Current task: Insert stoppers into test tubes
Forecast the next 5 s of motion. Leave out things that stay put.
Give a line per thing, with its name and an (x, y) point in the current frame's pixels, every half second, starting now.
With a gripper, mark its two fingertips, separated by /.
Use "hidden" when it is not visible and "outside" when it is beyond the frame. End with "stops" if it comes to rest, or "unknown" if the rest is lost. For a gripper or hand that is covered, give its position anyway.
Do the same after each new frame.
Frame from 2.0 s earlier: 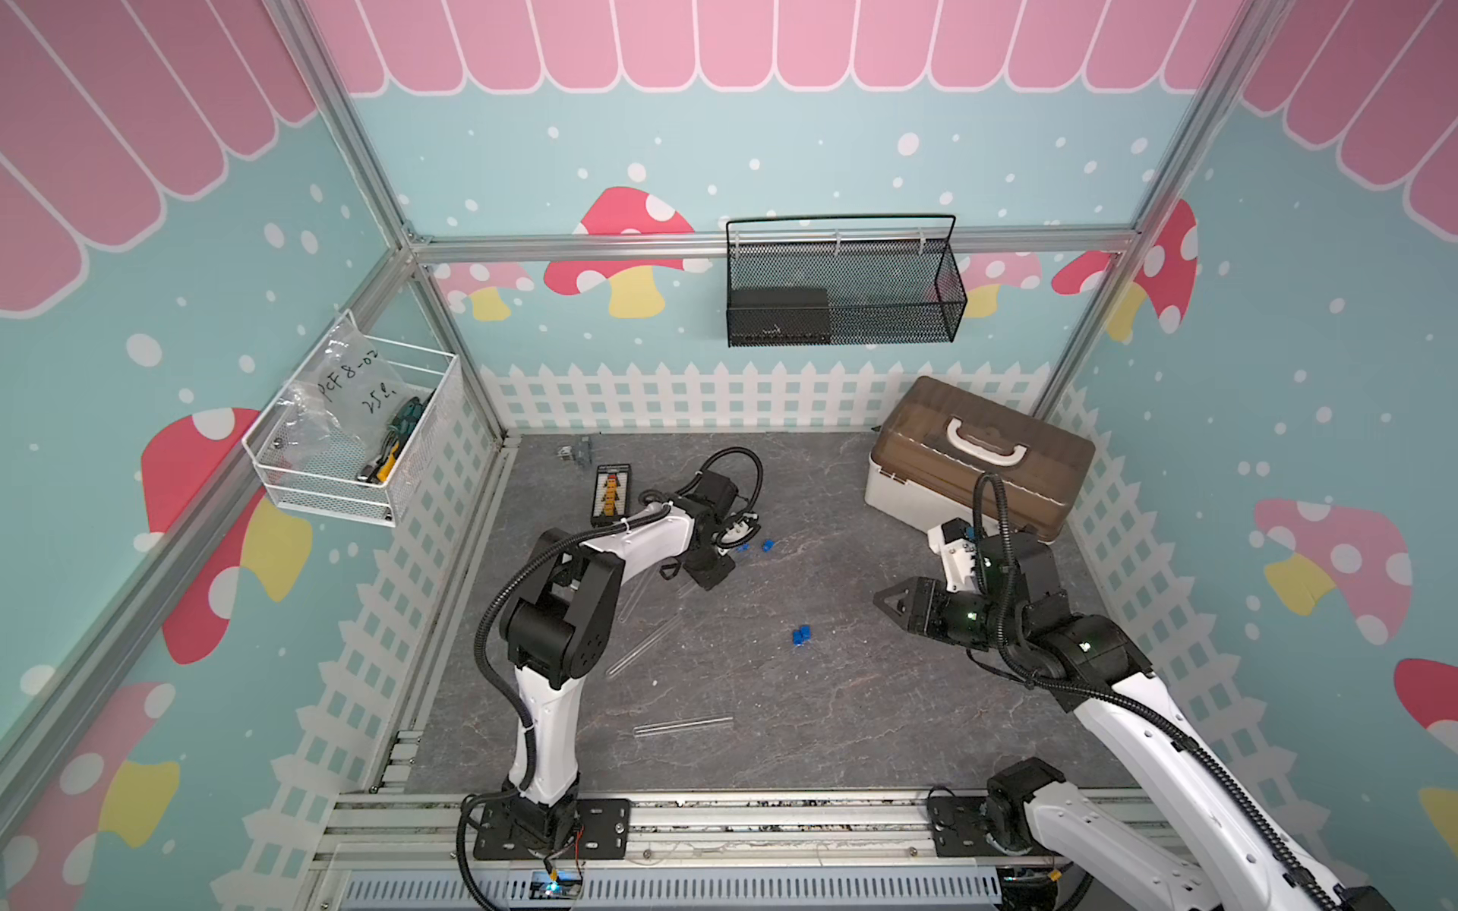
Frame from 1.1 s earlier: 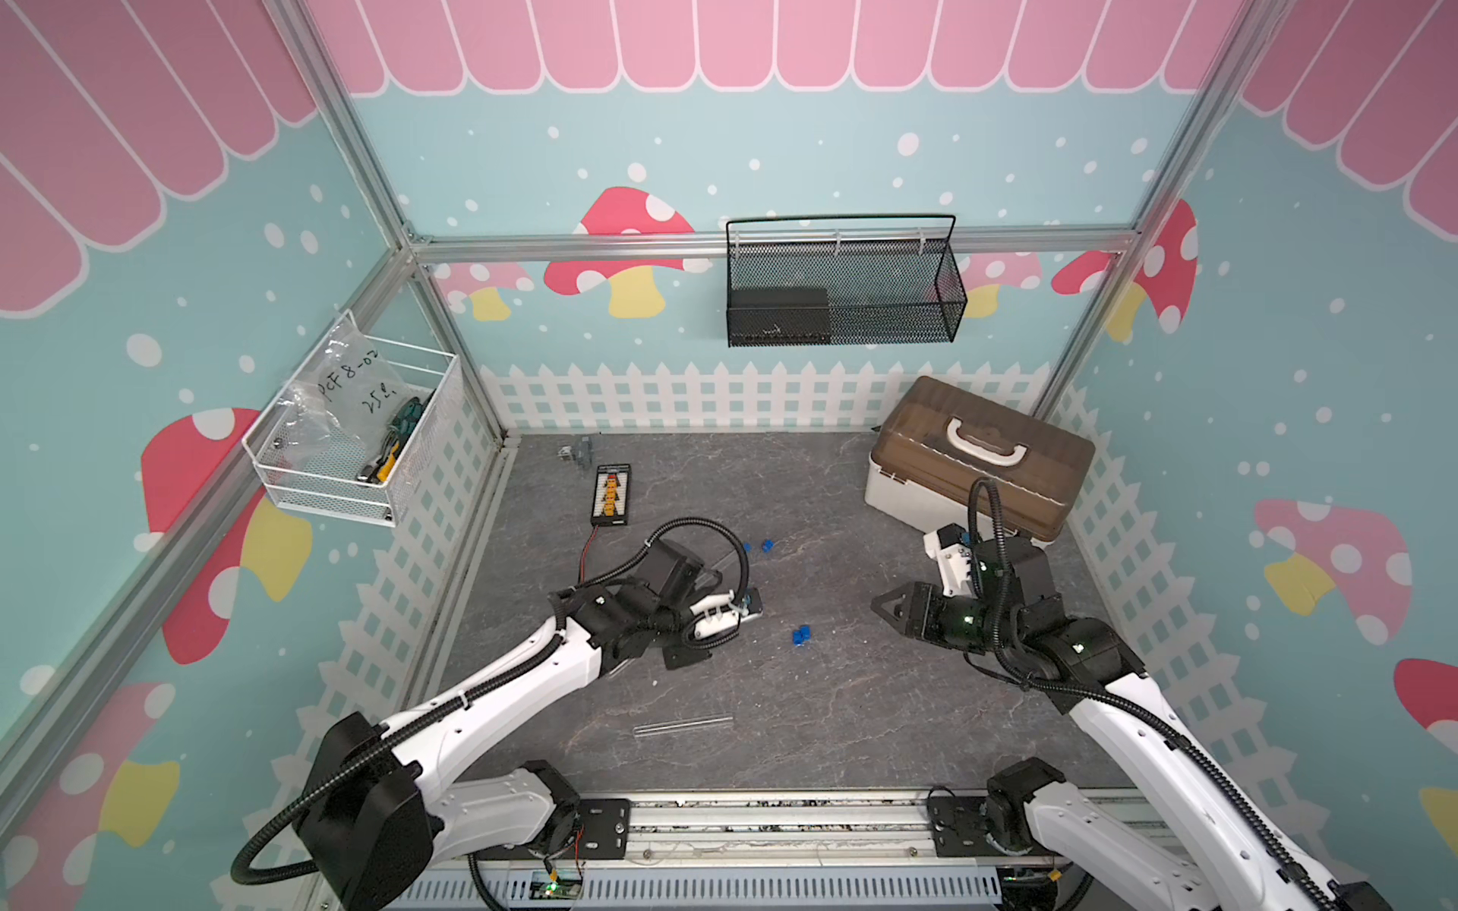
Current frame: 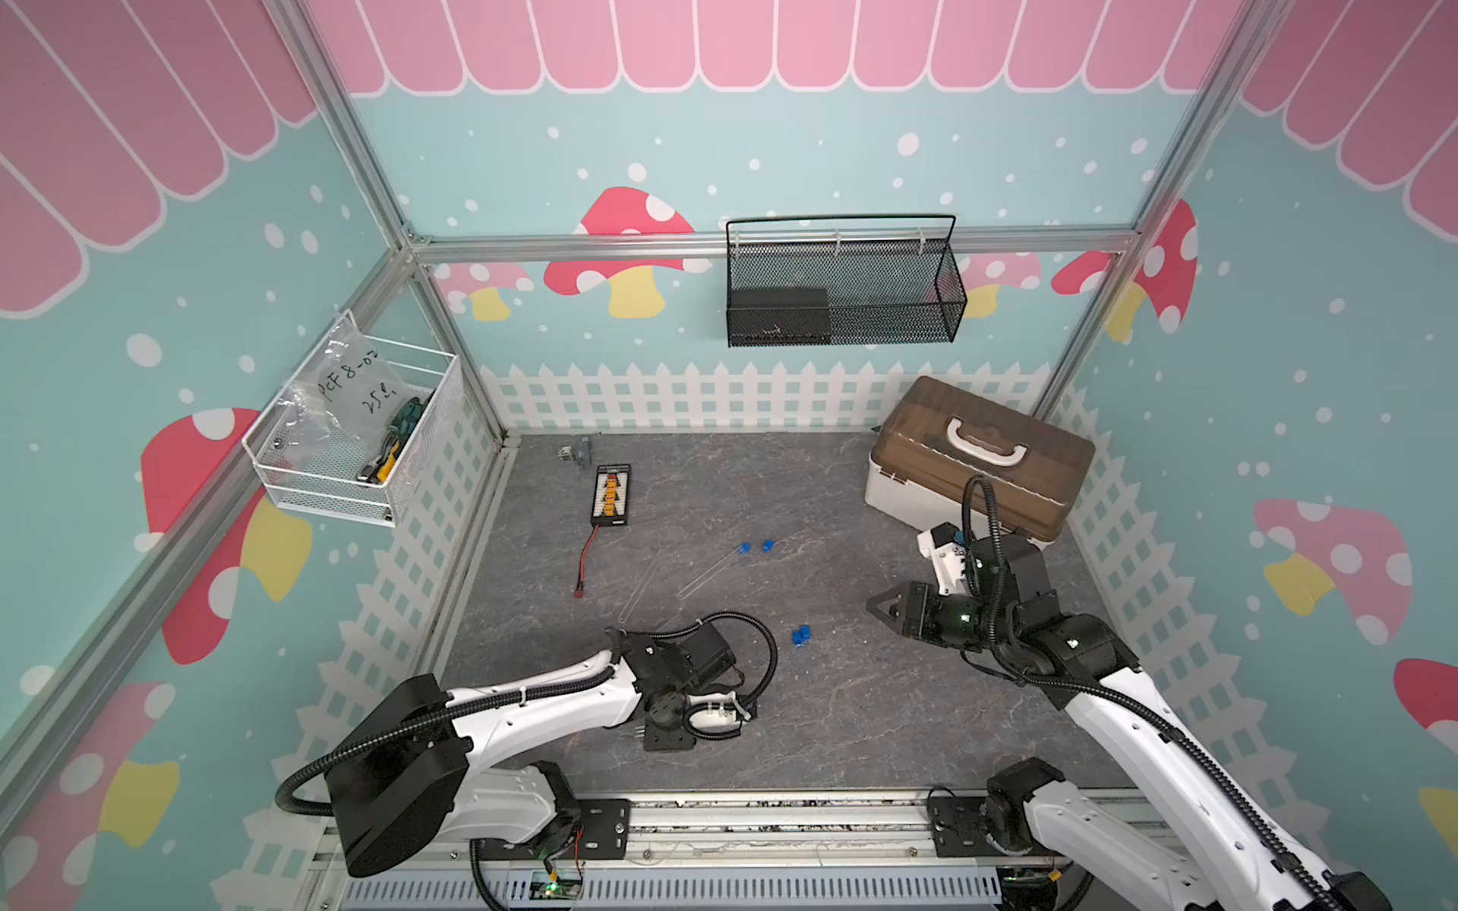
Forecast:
clear test tube: (684, 727) (684, 727) (684, 727) (718, 692) (732, 681) (743, 672) stops
robot's left gripper: (682, 710)/(681, 738) (683, 717)/(683, 735) (687, 717)/(686, 726) (720, 678)/(720, 687) (746, 668)/(748, 676) (749, 667)/(751, 676) (749, 666)/(751, 675) (749, 667)/(751, 675) (748, 668)/(750, 676) (745, 664)/(749, 679) (731, 662)/(739, 689)
robot's right gripper: (869, 604)/(889, 610) (868, 605)/(888, 611) (869, 607)/(888, 613) (862, 623)/(882, 627) (814, 641)/(834, 638) (782, 649)/(801, 647) (769, 659)/(783, 658) stops

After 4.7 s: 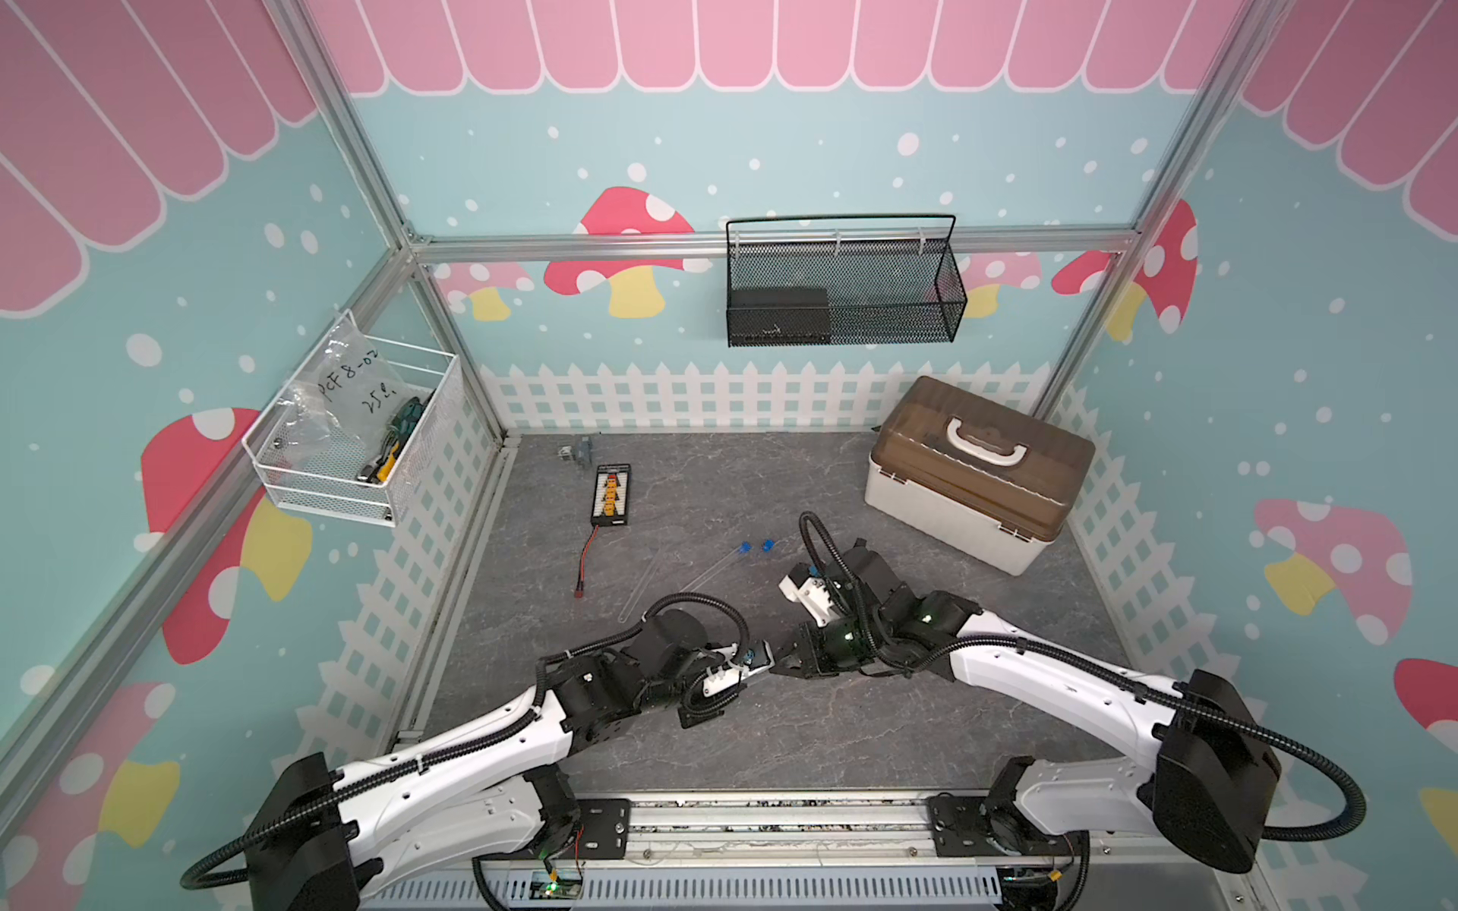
clear test tube: (736, 674) (736, 666) (736, 665) (736, 665) (728, 628) (694, 579) (678, 559) stops
robot's left gripper: (736, 662)/(743, 686) (737, 657)/(744, 683) (739, 661)/(744, 677) (739, 663)/(742, 673) (731, 637)/(736, 646) (689, 575)/(696, 582) (681, 562)/(689, 567) stops
robot's right gripper: (771, 667)/(775, 667) (767, 659)/(770, 660) (763, 658)/(767, 658) (762, 657)/(766, 657) (797, 607)/(810, 607) (832, 585)/(849, 563) (803, 614)/(818, 604) (785, 639)/(800, 632) stops

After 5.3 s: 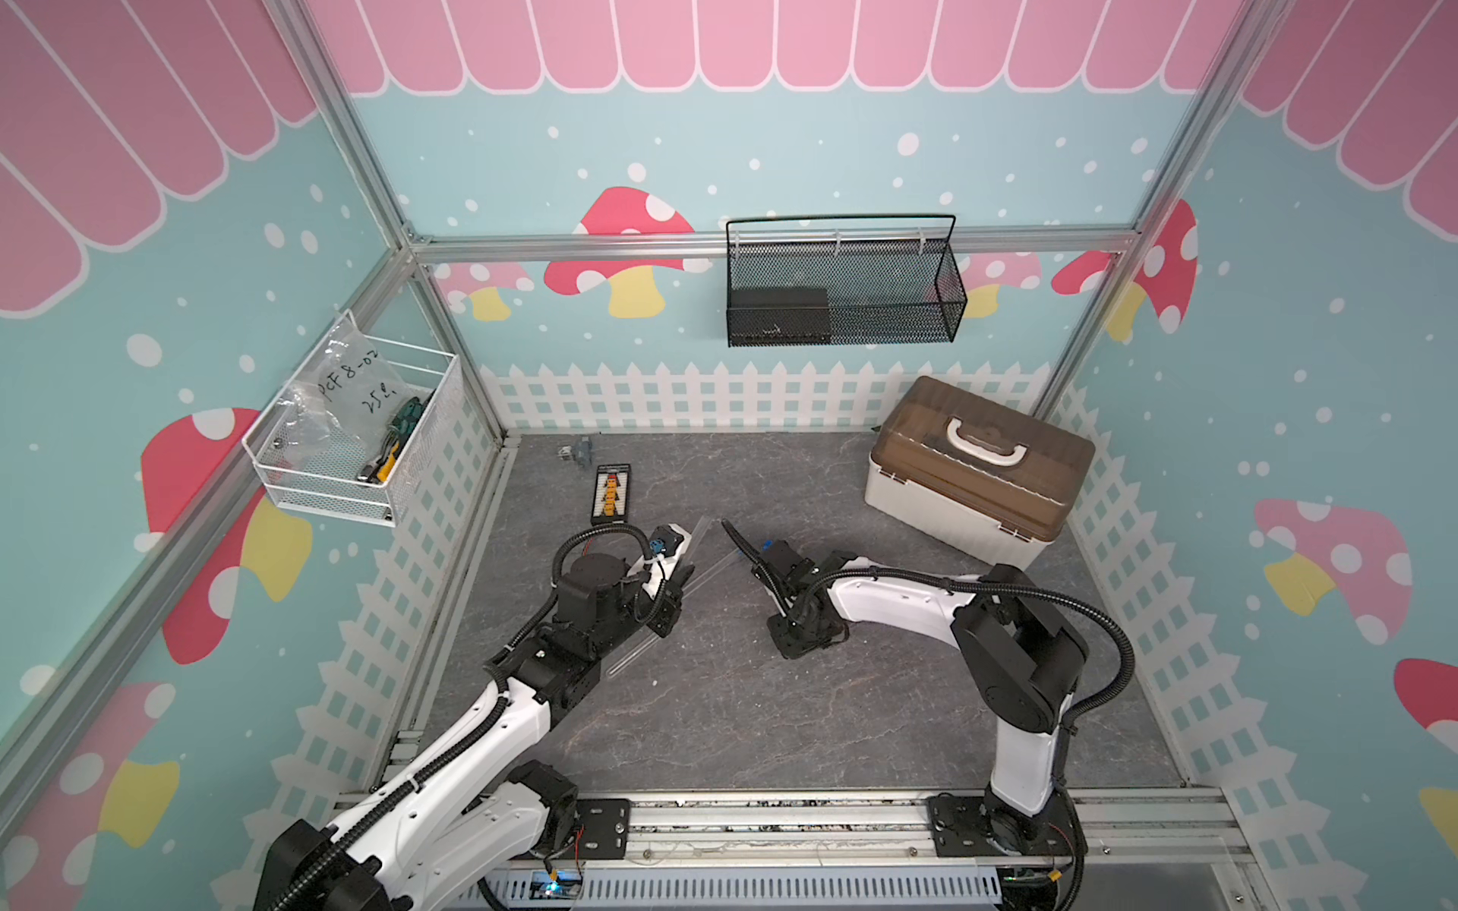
clear test tube: (679, 558) (679, 558) (684, 563) (722, 607) (732, 637) (734, 642) (734, 642) (737, 645) (741, 649) (747, 654) (762, 671)
blue stopper: hidden hidden hidden (809, 626) (798, 634) (788, 638) (782, 643) (786, 647) (791, 655) (797, 667) (811, 690)
robot's left gripper: (683, 562)/(691, 568) (683, 563)/(691, 568) (685, 566)/(692, 572) (719, 600)/(723, 609) (727, 634)/(728, 644) (727, 634)/(728, 643) (727, 635)/(729, 644) (724, 634)/(724, 644) (734, 633)/(733, 641) (748, 639)/(747, 647) (755, 651)/(754, 660)
robot's right gripper: (790, 647)/(801, 642) (791, 645)/(799, 642) (790, 628)/(796, 624) (810, 632)/(813, 624) (801, 644)/(802, 636) (790, 647)/(791, 640) (788, 649)/(788, 642) (785, 650)/(786, 645) (791, 662)/(791, 657) (796, 671)/(797, 667) (802, 683)/(803, 679)

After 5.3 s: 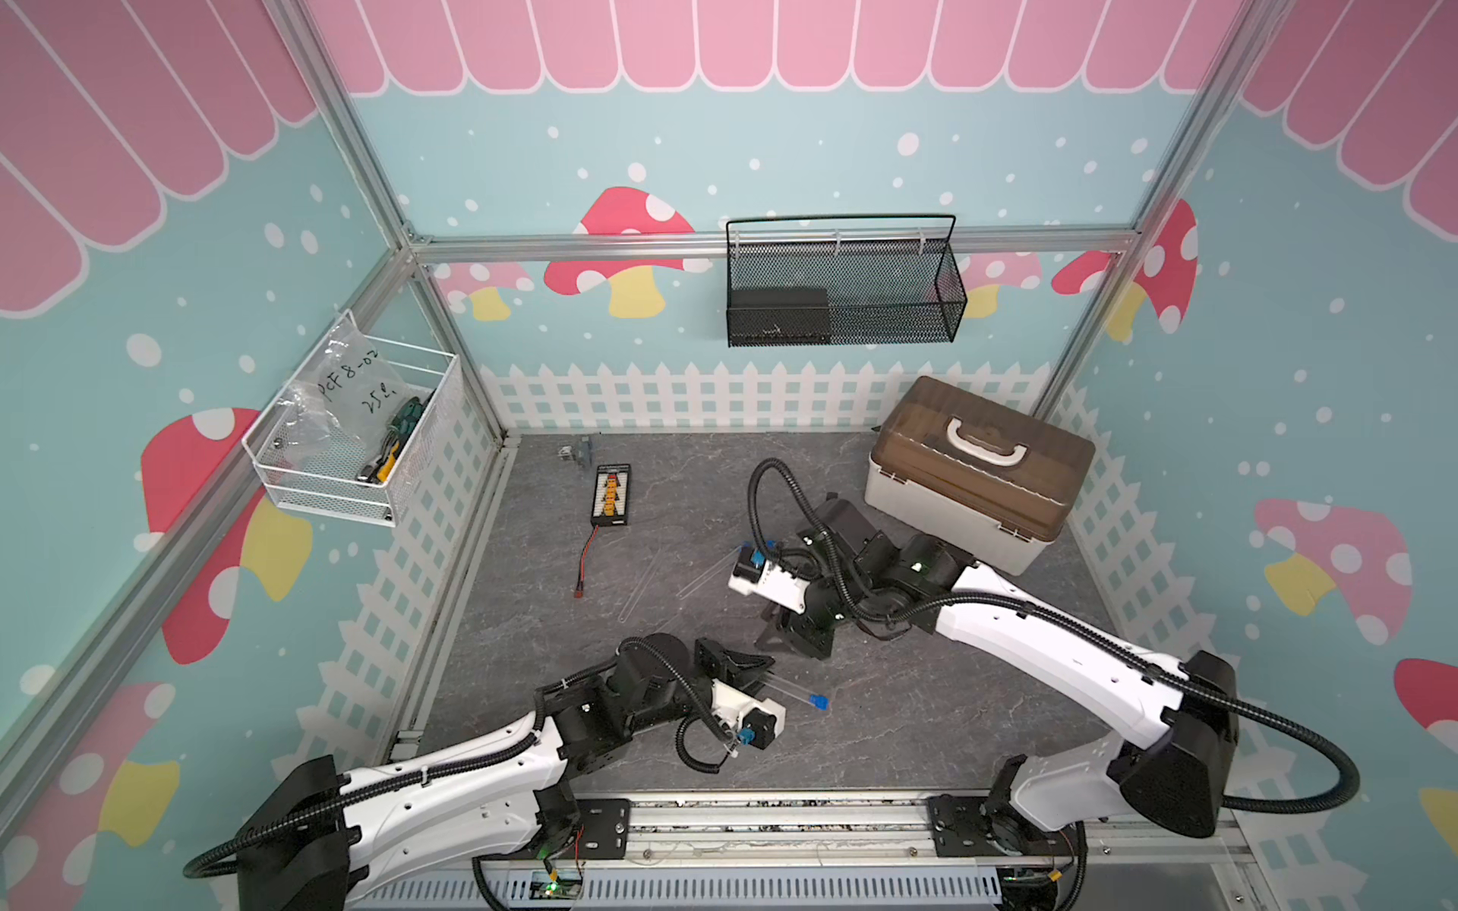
clear test tube: (770, 681) (765, 655) (771, 640) (772, 641) (770, 642) (765, 619) (747, 590) (728, 593) stops
blue stopper: (818, 701) (809, 645) (799, 596) (796, 595) (793, 596) (793, 576) (779, 555) hidden hidden hidden hidden
robot's left gripper: (771, 660)/(770, 669) (774, 637)/(777, 647) (791, 630)/(795, 639) (794, 633)/(797, 642) (794, 631)/(797, 640) (792, 619)/(796, 627) (734, 591)/(740, 597) (724, 603)/(729, 609) stops
robot's right gripper: (760, 645)/(767, 621) (825, 579)/(846, 565) (810, 599)/(822, 602) (796, 583)/(805, 590) (792, 581)/(798, 587) (809, 574)/(819, 581) (861, 596)/(886, 603) (873, 613)/(900, 618) stops

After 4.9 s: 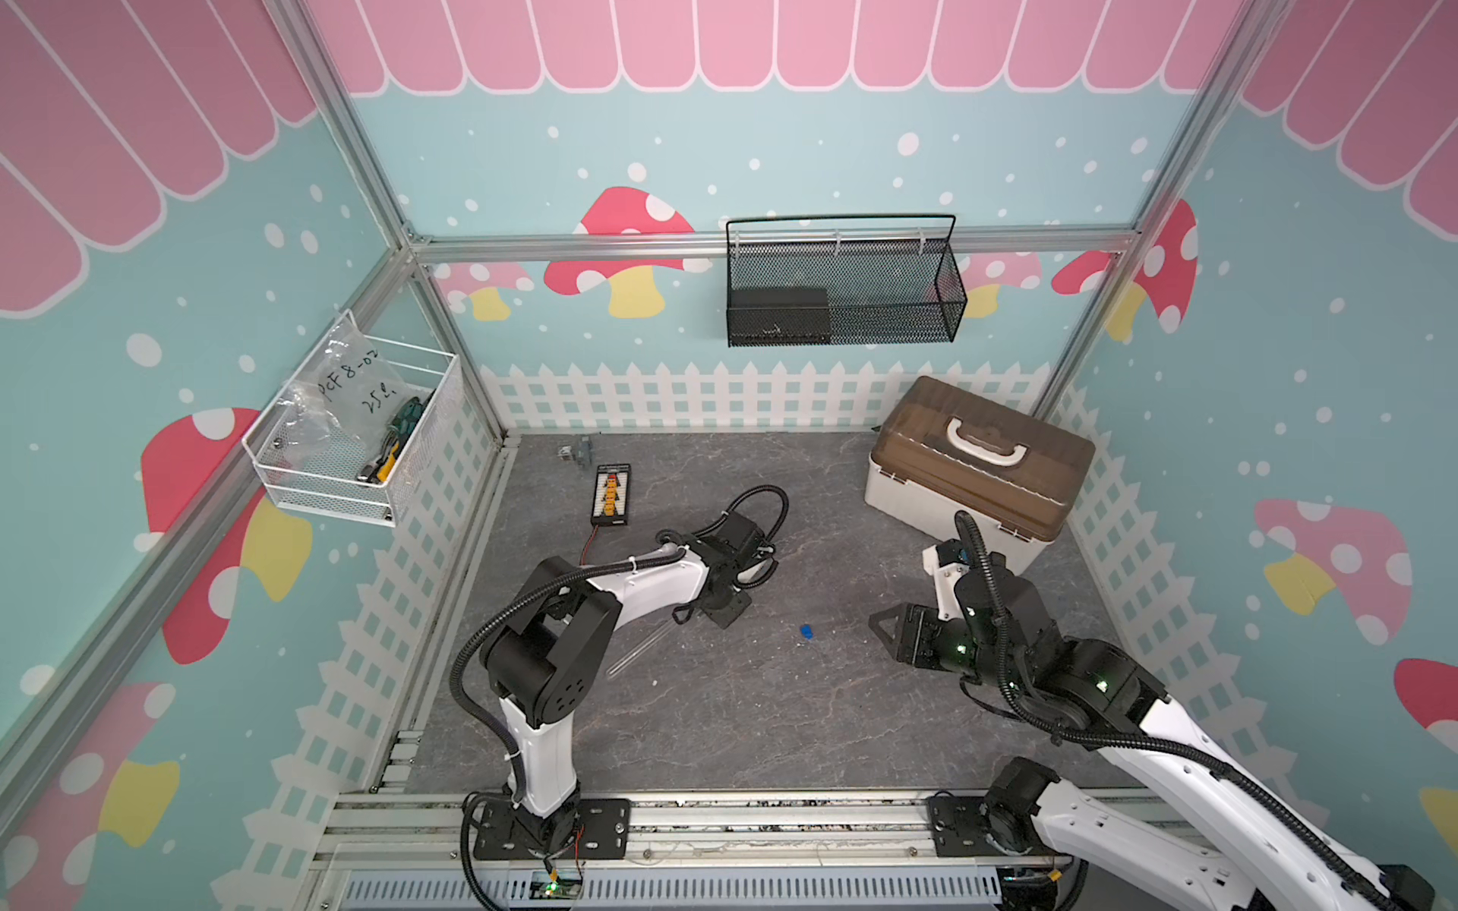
robot's left gripper: (718, 599)/(723, 604) (716, 597)/(723, 604) (715, 596)/(723, 604) (719, 588)/(732, 601) (702, 568)/(715, 579) (655, 582)/(672, 598) (631, 625)/(651, 644) (633, 632)/(651, 648) (639, 642)/(654, 653) stops
robot's right gripper: (872, 619)/(899, 624) (870, 620)/(897, 625) (869, 622)/(895, 626) (867, 622)/(893, 626) (851, 639)/(877, 639) (838, 653)/(863, 647) stops

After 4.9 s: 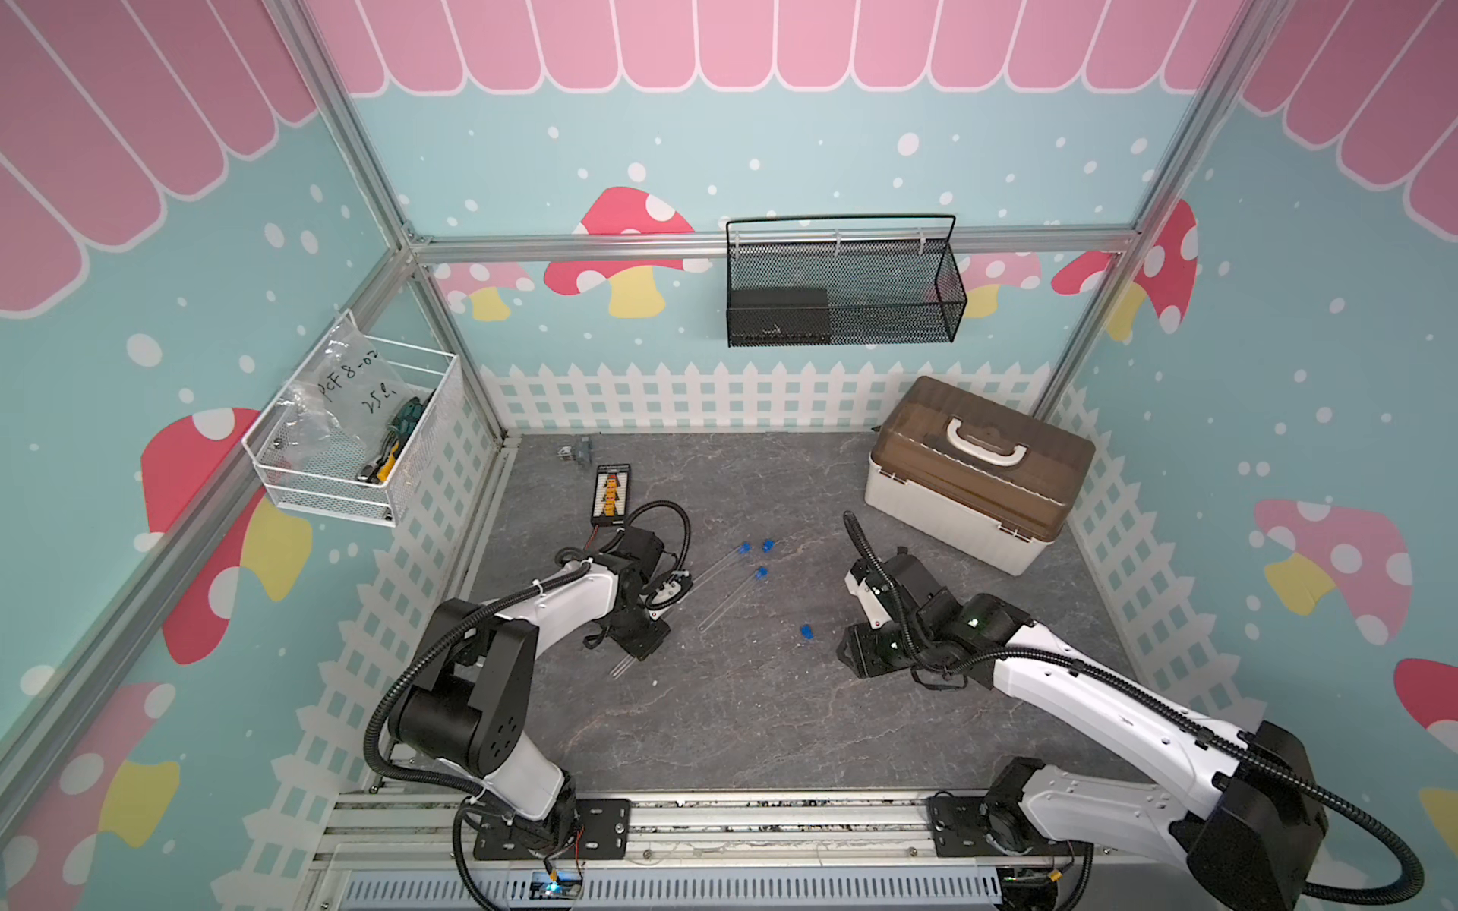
clear test tube: (645, 647) (679, 619) (723, 624) (740, 624) stops
robot's left gripper: (643, 642)/(648, 647) (674, 605)/(678, 612) (728, 612)/(730, 620) (746, 616)/(747, 624) (747, 614)/(748, 622) stops
robot's right gripper: (839, 654)/(863, 648) (835, 637)/(859, 633) (820, 620)/(843, 620) (782, 601)/(802, 601) (768, 610)/(786, 611) (765, 612)/(777, 612) (764, 611)/(774, 611) (764, 610)/(770, 610) stops

